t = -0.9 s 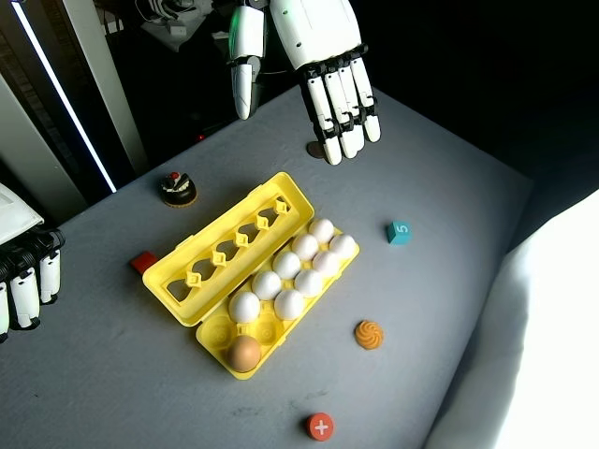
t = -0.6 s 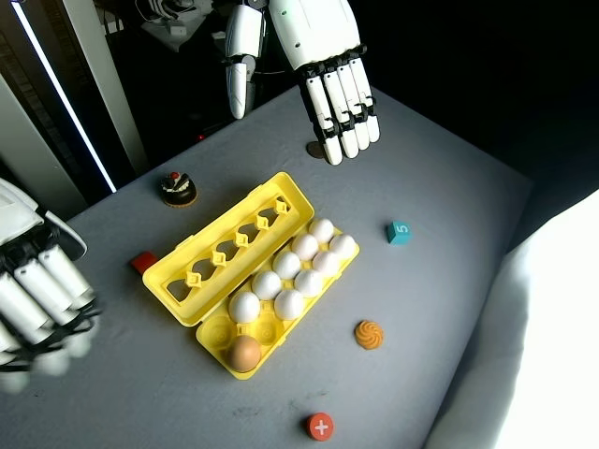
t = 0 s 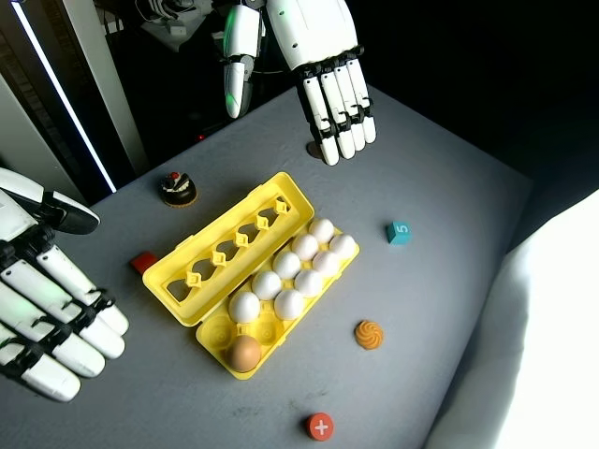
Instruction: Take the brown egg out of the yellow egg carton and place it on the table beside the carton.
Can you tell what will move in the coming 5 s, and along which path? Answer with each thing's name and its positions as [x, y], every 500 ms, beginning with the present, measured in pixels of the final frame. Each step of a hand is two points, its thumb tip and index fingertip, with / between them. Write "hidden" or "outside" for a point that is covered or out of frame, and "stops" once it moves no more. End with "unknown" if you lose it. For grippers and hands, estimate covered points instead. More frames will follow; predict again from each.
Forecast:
left robot hand: [95, 223]/[124, 328] [147, 283]/[188, 358] [189, 327]/[238, 376] [213, 342]/[260, 375] [218, 341]/[261, 372] [224, 340]/[262, 368] [227, 340]/[262, 367] [231, 340]/[267, 365] [233, 340]/[268, 364] [236, 337]/[268, 361] [242, 330]/[277, 354]
right robot hand: [233, 115]/[331, 163] [230, 116]/[327, 164] [230, 117]/[325, 165] [231, 118]/[327, 166] [228, 117]/[327, 166] [226, 117]/[327, 167] [227, 119]/[328, 167] [228, 119]/[328, 168] [231, 119]/[331, 168] [231, 120]/[331, 168] [224, 120]/[321, 170]

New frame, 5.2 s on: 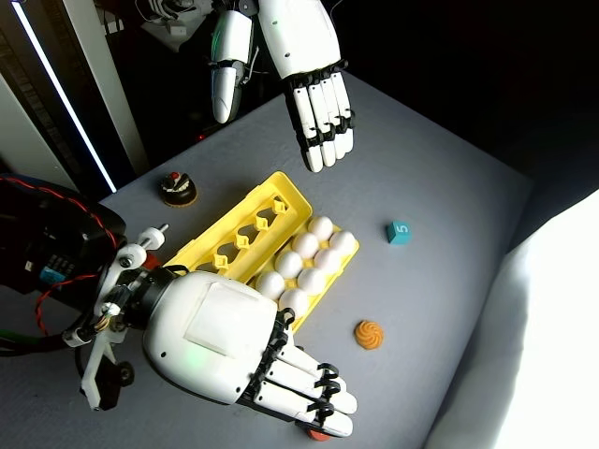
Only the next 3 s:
left robot hand: [244, 326]/[280, 352] [215, 362]/[253, 385] [188, 391]/[226, 414] [172, 363]/[218, 387] [134, 283]/[152, 339] [89, 281]/[96, 328] [53, 279]/[52, 320]

